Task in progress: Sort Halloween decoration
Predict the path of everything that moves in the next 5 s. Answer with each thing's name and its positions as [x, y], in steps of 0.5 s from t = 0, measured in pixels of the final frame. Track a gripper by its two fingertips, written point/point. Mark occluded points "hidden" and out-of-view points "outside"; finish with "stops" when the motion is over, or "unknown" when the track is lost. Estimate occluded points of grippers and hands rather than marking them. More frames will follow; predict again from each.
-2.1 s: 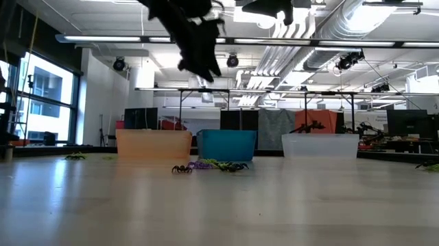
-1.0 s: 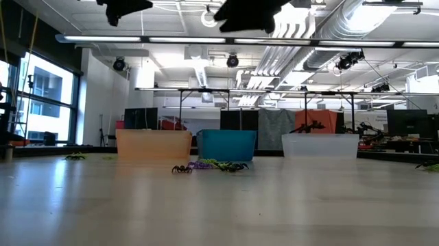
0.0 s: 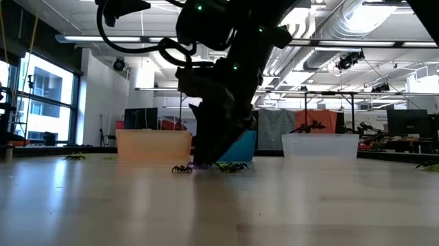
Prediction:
purple toy spider: [202, 165] [202, 165] [202, 165] [199, 166] [191, 145] [233, 95] hidden hidden hidden hidden [226, 86]
robot's left gripper: [152, 7]/outside [154, 15]/outside [154, 17]/[155, 2] [153, 20]/[154, 5] [153, 20]/[154, 5] [153, 19]/[154, 4] [154, 21]/[155, 8] [158, 28]/[160, 15] stops
robot's right gripper: [199, 163]/[210, 163] [193, 149]/[203, 148] [198, 156]/[204, 154] [199, 167]/[204, 165] [191, 143]/[191, 143] [220, 76]/[220, 76] [259, 34]/[259, 34] [260, 8]/[260, 8] [260, 10]/[260, 10] [250, 16]/[250, 16] [225, 88]/[225, 88]

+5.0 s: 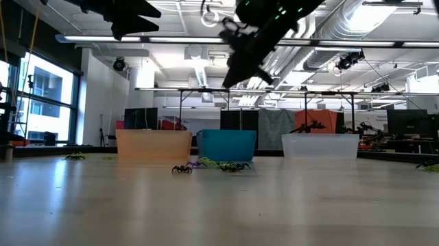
robot's left gripper: [159, 29]/[161, 17] [159, 30]/[161, 18] [157, 35]/[158, 24] [157, 35]/[158, 24] [157, 35]/[158, 24] [157, 35]/[158, 24] [157, 35]/[158, 24] [157, 33]/[158, 21] [161, 33]/[160, 20] [183, 97]/[167, 99] [196, 153]/[179, 158]
robot's right gripper: [225, 88]/[225, 88] [212, 133]/[212, 133] [213, 152]/[213, 152] [213, 152]/[218, 153] [205, 147]/[218, 149] [211, 120]/[221, 121] [241, 83]/[250, 86] [250, 8]/[251, 21] [249, 14]/[250, 25] [249, 17]/[251, 27] [252, 20]/[255, 32]

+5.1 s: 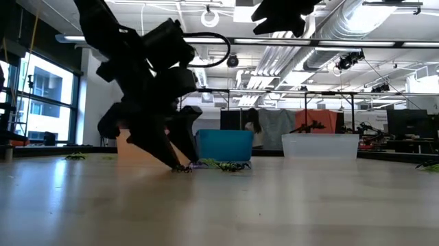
purple toy spider: [198, 165] [202, 163] [204, 163] [205, 163] [205, 163] [205, 163] [205, 163] [203, 151] [198, 120] [199, 85] [200, 42]
robot's left gripper: [196, 161]/[179, 167] [200, 162]/[191, 165] [199, 161]/[199, 161] [199, 147]/[199, 147] [210, 142]/[207, 142] [211, 151]/[202, 153] [208, 168]/[200, 171] [191, 161]/[191, 161] [198, 123]/[198, 123] [196, 72]/[196, 72] [198, 32]/[198, 32]
robot's right gripper: [252, 20]/[255, 32] [252, 20]/[255, 32] [252, 20]/[255, 33] [252, 21]/[255, 33] [253, 23]/[257, 35] [254, 31]/[257, 43] [247, 37]/[251, 48] [247, 37]/[251, 48] [243, 45]/[246, 57] [242, 30]/[247, 39] [237, 13]/[244, 22]

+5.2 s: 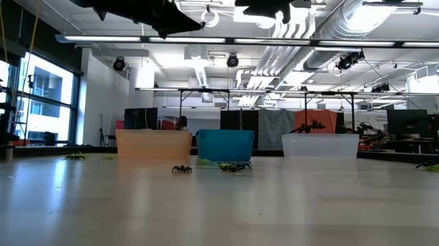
robot's left gripper: [200, 28]/[200, 28] [220, 59]/[220, 59] [227, 119]/[227, 119] [212, 143]/[212, 143] [209, 147]/[209, 147] [210, 146]/[210, 146] [211, 139]/[212, 140] [212, 96]/[215, 94] [198, 63]/[201, 57] [175, 46]/[177, 39] [177, 34]/[180, 28]
robot's right gripper: [236, 5]/[242, 13] [238, 7]/[244, 12] [246, 12]/[252, 17] [249, 23]/[255, 30] [249, 23]/[255, 31] [249, 24]/[256, 32] [249, 24]/[256, 32] [249, 25]/[255, 31] [252, 33]/[258, 39] [248, 27]/[250, 37] [241, 81]/[241, 87]

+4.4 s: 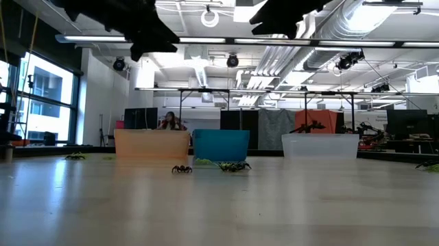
black toy spider: [235, 167] [235, 167] [235, 167] [235, 167] [235, 167] [235, 137] [235, 100] [271, 93] [306, 89] [311, 112] hidden
green toy spider: [228, 166] [228, 166] [228, 166] [227, 166] [226, 165] [231, 164] [238, 163] stops
robot's left gripper: [177, 50]/[179, 42] [178, 33]/[180, 27] [177, 34]/[180, 28] [177, 36]/[179, 30] [174, 43]/[176, 38] [174, 43]/[176, 38] [173, 46]/[175, 40] stops
robot's right gripper: [250, 24]/[252, 33] [245, 72]/[246, 79] [236, 129]/[236, 132] [228, 138]/[235, 140] [228, 163]/[239, 165] [234, 164]/[236, 165] [240, 102]/[240, 102] [300, 91]/[300, 91] [306, 89]/[306, 89] [307, 128]/[307, 128] [300, 151]/[300, 151]

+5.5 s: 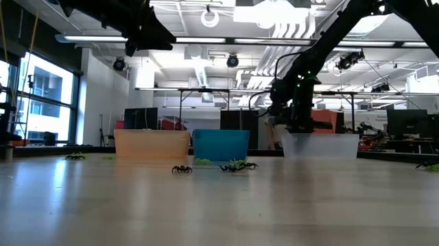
black toy spider: [182, 169] [182, 169] [182, 169] [182, 169] [182, 169] [182, 169] [182, 169] [183, 169] [185, 169] [186, 144] [187, 106]
robot's left gripper: [173, 48]/[175, 42] [173, 48]/[175, 42] [173, 49]/[175, 43] [173, 49]/[175, 42] [184, 5]/outside [181, 11]/[178, 1] [196, 75]/[183, 75] [195, 138]/[175, 142] [196, 167]/[176, 171] [178, 162]/[178, 162] [202, 64]/[202, 64]
robot's right gripper: [297, 152]/[297, 152] [292, 149]/[302, 150] [288, 101]/[297, 104] [266, 36]/[267, 46] [231, 14]/[232, 23] [240, 10]/[241, 18] [260, 29]/[260, 34] [263, 33]/[264, 39] stops

